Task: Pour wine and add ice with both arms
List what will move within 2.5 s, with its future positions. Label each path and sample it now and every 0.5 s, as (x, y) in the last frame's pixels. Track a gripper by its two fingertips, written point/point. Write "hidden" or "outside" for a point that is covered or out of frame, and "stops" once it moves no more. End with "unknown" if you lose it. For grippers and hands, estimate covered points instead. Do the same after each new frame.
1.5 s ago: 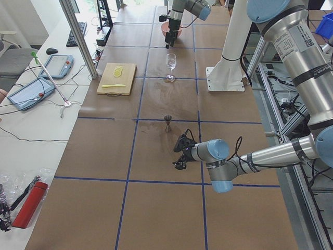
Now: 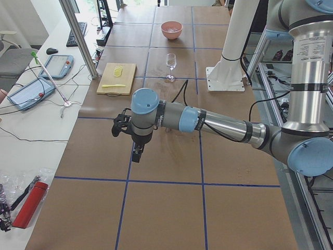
robot's left gripper: (138, 160)/(144, 142) (150, 169)/(154, 151) (147, 169)/(152, 151) stops

